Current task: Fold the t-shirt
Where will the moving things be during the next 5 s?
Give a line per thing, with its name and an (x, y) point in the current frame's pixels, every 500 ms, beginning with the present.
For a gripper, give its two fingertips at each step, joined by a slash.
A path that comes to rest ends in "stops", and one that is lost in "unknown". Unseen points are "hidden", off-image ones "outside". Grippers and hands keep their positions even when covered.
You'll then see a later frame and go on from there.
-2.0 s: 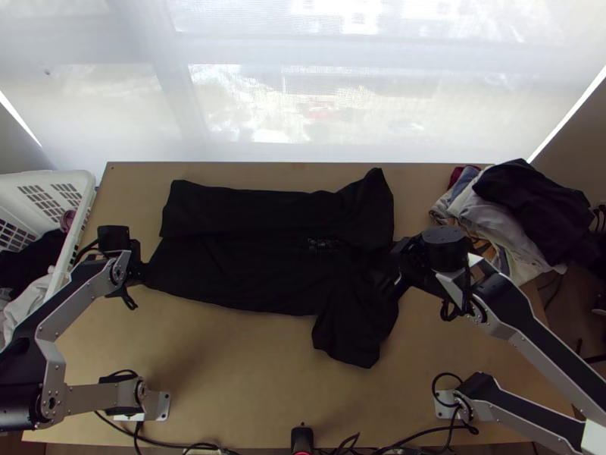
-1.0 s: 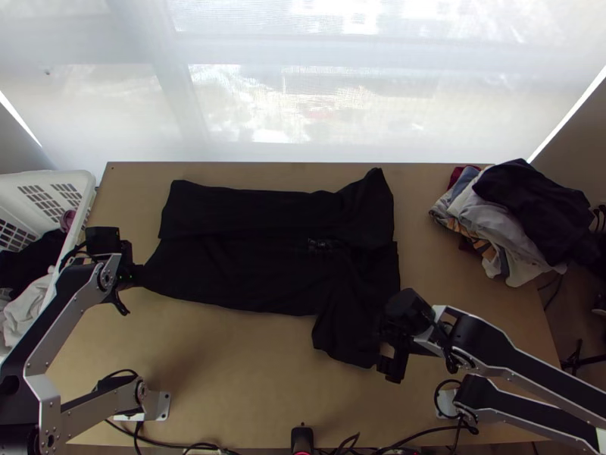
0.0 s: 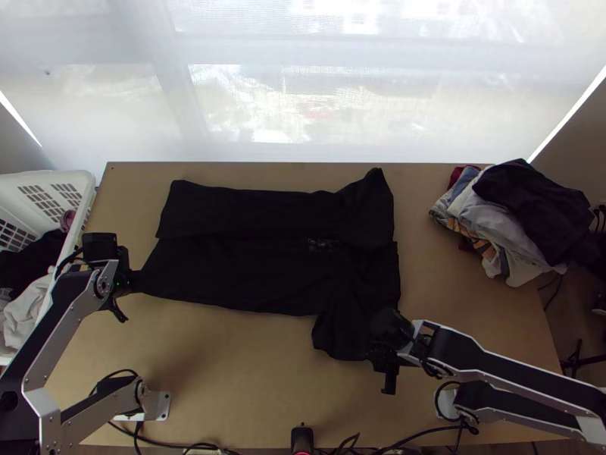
black t-shirt: (287, 256) (285, 254) (282, 252) (282, 254) (285, 260) (283, 251) (279, 234) (279, 227) (283, 224) stops
robot's left gripper: (136, 282)/(136, 282) (132, 281)/(132, 281) (122, 285)/(122, 285) (114, 297)/(114, 297) (119, 303)/(119, 303) (120, 273)/(120, 273) (121, 227)/(121, 227) (130, 196)/(130, 196) (143, 185)/(143, 185) (156, 183)/(156, 183) (152, 173)/(174, 174)
robot's right gripper: (365, 356)/(366, 346) (363, 320)/(363, 320) (373, 293)/(373, 293) (398, 296)/(398, 295) (414, 313)/(414, 313) (401, 282)/(401, 282) (395, 223)/(395, 223) (391, 182)/(391, 182) (389, 172)/(389, 172) (381, 184)/(395, 173) (359, 184)/(385, 165)

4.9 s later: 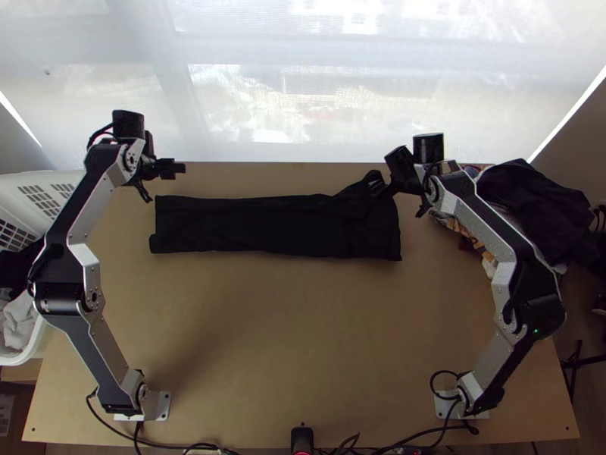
black t-shirt: (284, 224) (284, 224) (284, 224) (284, 224) (284, 224) (286, 223) (288, 221) (292, 218) (302, 215) (315, 212) (325, 211)
robot's left gripper: (150, 171)/(169, 171) (154, 193)/(180, 197) (151, 214)/(176, 213) (149, 224)/(171, 221) (162, 227)/(183, 225) (178, 232)/(199, 232) (191, 214)/(192, 214) (198, 182)/(199, 182) (218, 167)/(219, 167) (253, 160)/(253, 160) (303, 163)/(304, 163)
robot's right gripper: (365, 184)/(391, 165) (333, 201)/(357, 177) (318, 217)/(339, 193) (315, 224)/(335, 201) (318, 226)/(338, 203) (324, 236)/(343, 214) (326, 240)/(346, 219) (327, 242)/(347, 222) (331, 224)/(353, 203) (354, 206)/(380, 185) (384, 203)/(414, 184)

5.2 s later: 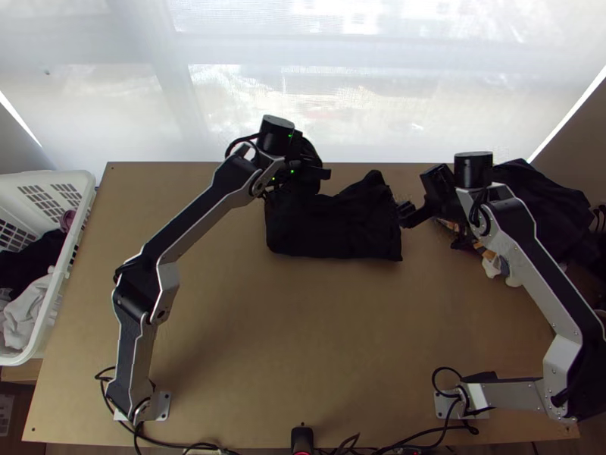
black t-shirt: (329, 211) (335, 213) (339, 217) stops
robot's left gripper: (319, 164)/(320, 164) (347, 176)/(348, 176) (360, 191)/(361, 192) (360, 192)/(385, 200) (292, 180)/(322, 182) (257, 191)/(288, 195) (257, 199)/(289, 205) (259, 201)/(291, 208) (266, 199)/(296, 205) (271, 203)/(301, 210) (276, 212)/(305, 220)
robot's right gripper: (393, 204)/(424, 185) (403, 208)/(435, 191) (404, 212)/(436, 195) (404, 219)/(435, 202) (389, 216)/(418, 197) (321, 194)/(344, 173) (329, 205)/(350, 187) (367, 223)/(392, 205) (393, 235)/(421, 219) (355, 236)/(379, 212) (330, 260)/(344, 230)

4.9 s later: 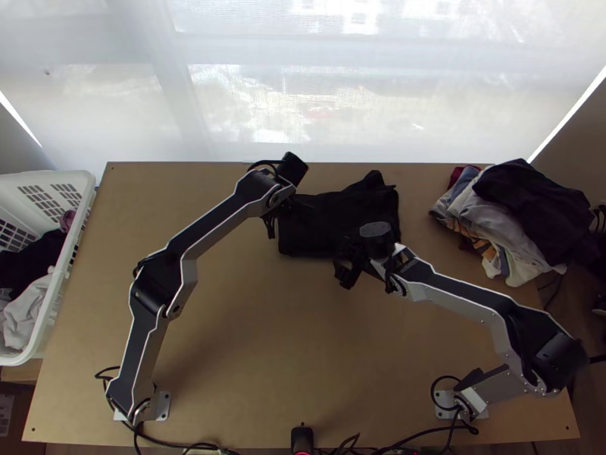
black t-shirt: (341, 221) (341, 221) (341, 220) (342, 218) (352, 215) (378, 195) (506, 157) (590, 219) (595, 199) (558, 193) (536, 193)
robot's left gripper: (276, 211)/(305, 219) (276, 216)/(305, 224) (275, 216)/(303, 225) (274, 216)/(302, 225) (268, 211)/(297, 220) (251, 200)/(283, 209) (233, 203)/(266, 211) (225, 211)/(259, 220) (213, 215)/(247, 222) (191, 218)/(224, 223) (186, 219)/(220, 223)
robot's right gripper: (331, 259)/(347, 229) (326, 262)/(339, 232) (325, 254)/(337, 226) (327, 238)/(333, 227) (336, 215)/(337, 213) (378, 164)/(380, 162) (518, 112)/(522, 111) outside outside (568, 152)/(571, 152) (530, 158)/(533, 159)

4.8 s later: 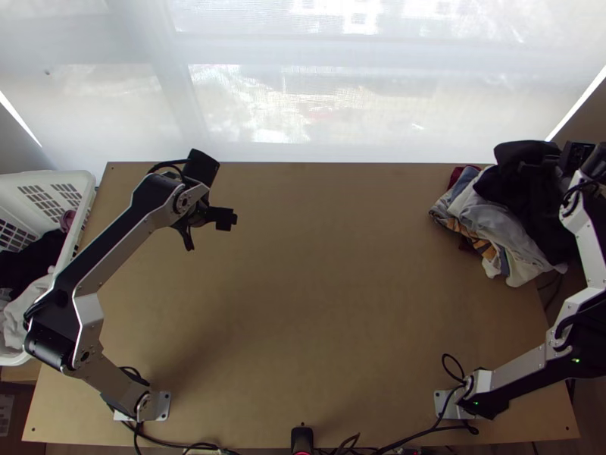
black t-shirt: (541, 190) (531, 197) (531, 199) (534, 199) (533, 199) (531, 203) (531, 204) (529, 203) (533, 204) stops
robot's left gripper: (187, 219)/(221, 223) (186, 218)/(220, 222) (189, 217)/(223, 221) (190, 218)/(224, 222) (189, 220)/(223, 225) (183, 227)/(217, 233) (185, 227)/(219, 233) (183, 223)/(218, 229) (149, 202)/(191, 207) (113, 237)/(157, 238) (110, 274)/(149, 269)
robot's right gripper: (545, 149)/(548, 150) (514, 177)/(517, 177) (497, 207)/(510, 208) (499, 190)/(539, 191) (514, 156)/(554, 160) (492, 195)/(525, 199) (493, 204)/(526, 209) (490, 169)/(527, 172) (490, 135)/(537, 134) (459, 220)/(506, 214) (447, 269)/(491, 260)

